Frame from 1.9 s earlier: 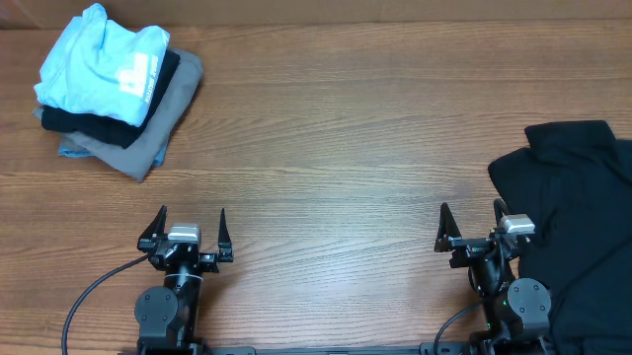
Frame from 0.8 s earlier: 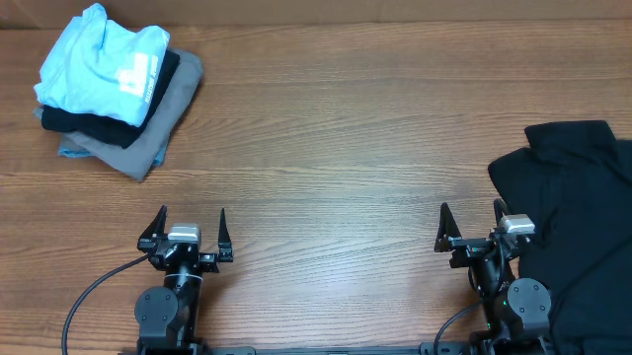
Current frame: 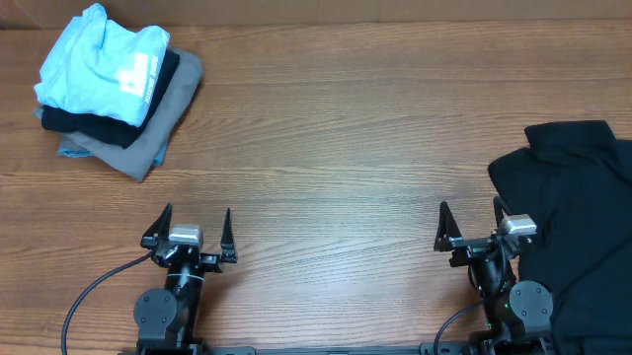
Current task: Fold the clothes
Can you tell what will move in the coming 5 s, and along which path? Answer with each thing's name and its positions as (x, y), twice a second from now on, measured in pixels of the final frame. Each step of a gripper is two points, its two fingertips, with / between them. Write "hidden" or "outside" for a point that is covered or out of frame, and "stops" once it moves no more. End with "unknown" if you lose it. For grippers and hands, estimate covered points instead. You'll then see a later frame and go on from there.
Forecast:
black T-shirt: (583, 225) (583, 225) (583, 225) (583, 225) (583, 225) (577, 224) (541, 217) (483, 210) (448, 205) (448, 205) (396, 209)
robot's left gripper: (171, 205)/(225, 209) (170, 190)/(229, 201) (174, 155)/(230, 160) (192, 160)/(243, 163) (194, 163)/(245, 165) (195, 166)/(245, 168) (169, 170)/(224, 172) (179, 162)/(232, 164) (254, 163)/(292, 172) (282, 187)/(299, 193) (253, 202)/(253, 202)
robot's right gripper: (443, 205)/(493, 199) (449, 193)/(500, 191) (435, 137)/(487, 146) (485, 132)/(524, 160) (488, 155)/(516, 178) (490, 173)/(491, 173) (365, 163)/(366, 163) (323, 177)/(341, 176) (432, 108)/(462, 120) (440, 119)/(464, 129) (446, 117)/(476, 129)

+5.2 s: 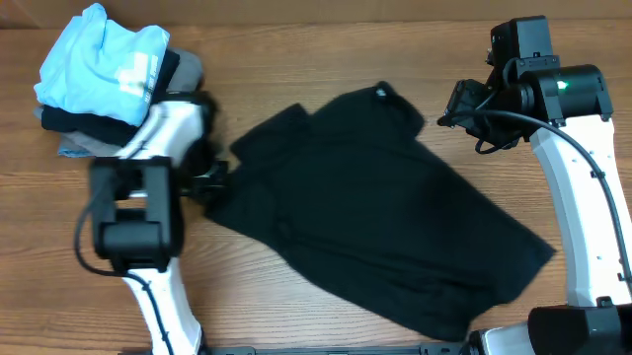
black T-shirt: (375, 210) (339, 211) (331, 212) (335, 210) (348, 206) (354, 204) (354, 204) (339, 194) (326, 187) stops
robot's left gripper: (205, 207)/(205, 207) (165, 189)/(168, 188) (166, 178)/(177, 173) (192, 164)/(204, 158) (251, 136)/(285, 144) (284, 106)/(312, 119) (301, 110)/(310, 113) (265, 107)/(266, 107) (230, 97)/(238, 96) (196, 51)/(216, 51) (201, 90)/(225, 92)
robot's right gripper: (446, 116)/(479, 130) (494, 166)/(522, 190) (476, 236)/(498, 257) (496, 195)/(496, 196) (519, 139)/(529, 148) (494, 136)/(505, 146) (445, 142)/(457, 150) (442, 144)/(458, 153) (448, 174)/(464, 185) (470, 153)/(487, 165) (461, 151)/(463, 153)

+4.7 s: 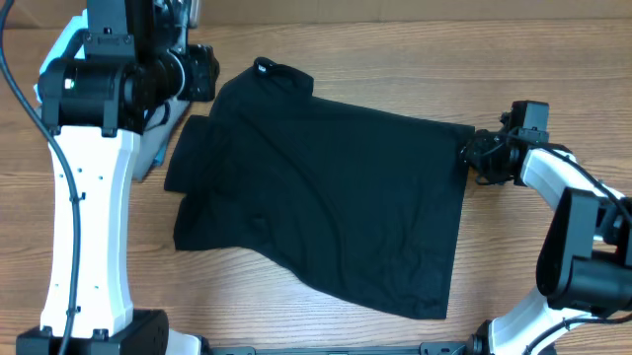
black T-shirt: (324, 187) (325, 184) (355, 169) (367, 163) stops
robot's left gripper: (191, 69)/(215, 70) (203, 92)/(226, 93) (201, 94)/(228, 96) (175, 131)/(224, 134) (202, 190)/(241, 190) (210, 218)/(247, 218) (210, 215)/(248, 215) (213, 211)/(256, 212) (236, 182)/(264, 188) (261, 202)/(269, 204) (263, 190)/(264, 190)
robot's right gripper: (460, 150)/(475, 162) (473, 144)/(474, 144) (510, 98)/(526, 116) (514, 130)/(531, 149) (495, 206)/(511, 223) (480, 256)/(493, 272) (498, 263)/(498, 263) (493, 257)/(504, 271) (485, 240)/(494, 250) (481, 219)/(489, 228) (481, 217)/(490, 226)

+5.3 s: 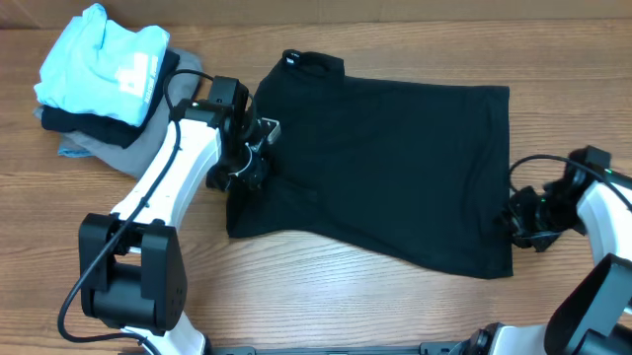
black T-shirt: (370, 164) (369, 163) (368, 159) (366, 155) (363, 147) (361, 141) (360, 140) (360, 140) (360, 140) (360, 140) (364, 144)
robot's left gripper: (262, 182)/(262, 182) (260, 175)/(261, 175) (257, 179)/(257, 179) (250, 181)/(250, 181) (254, 139)/(254, 139) (245, 129)/(248, 130) (226, 118)/(259, 131) (218, 149)/(254, 160) (232, 168)/(262, 175) stops
robot's right gripper: (492, 223)/(500, 235) (499, 251)/(509, 268) (493, 271)/(493, 272) (506, 252)/(506, 252) (504, 207)/(504, 207) (513, 173)/(513, 174) (510, 148)/(516, 164) (500, 196)/(511, 217) (496, 201)/(504, 214) (495, 202)/(501, 212) (496, 211)/(496, 211)

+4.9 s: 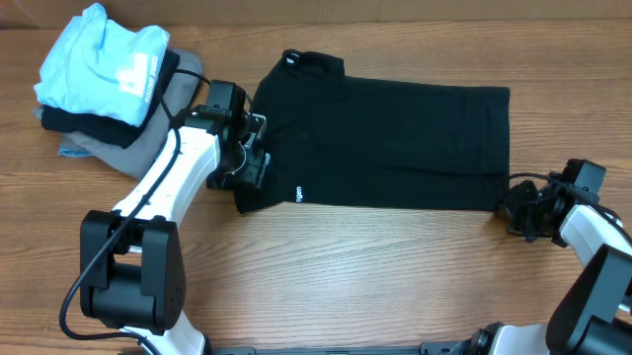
black T-shirt: (360, 140) (380, 158) stops
robot's left gripper: (233, 169)/(261, 176) (231, 176)/(260, 182) (241, 143)/(274, 150) (260, 152)/(280, 154) (275, 121)/(287, 122) (258, 147)/(276, 148) (268, 135)/(271, 136) (263, 126)/(277, 127) (263, 148)/(273, 148) (278, 125)/(278, 125) (286, 107)/(290, 108)
robot's right gripper: (498, 205)/(499, 207) (517, 247)/(518, 248) (516, 232)/(527, 249) (515, 229)/(526, 247) stops

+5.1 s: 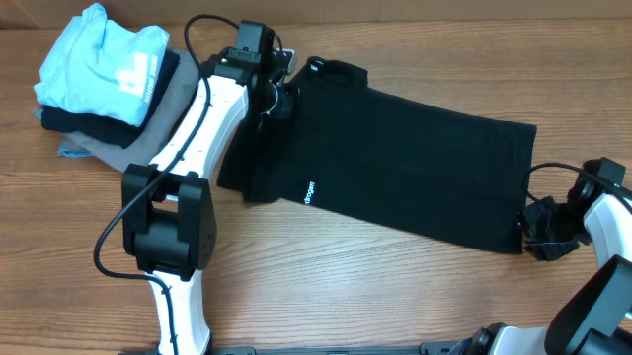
robot's left gripper: (278, 108)/(297, 110) (249, 147)/(275, 150) (250, 173)/(250, 173) (226, 160)/(236, 161) (218, 159)/(241, 162) (227, 147)/(252, 150) (273, 117)/(308, 127) (284, 123)/(317, 134) (301, 127)/(328, 138) (328, 145)/(328, 145) (314, 128)/(334, 136)
robot's right gripper: (513, 227)/(525, 247) (512, 226)/(526, 249) (512, 226)/(526, 249) (495, 224)/(512, 250) (499, 257)/(499, 257) (511, 215)/(524, 234) (497, 199)/(513, 221) (499, 225)/(499, 225) (508, 216)/(514, 226) stops

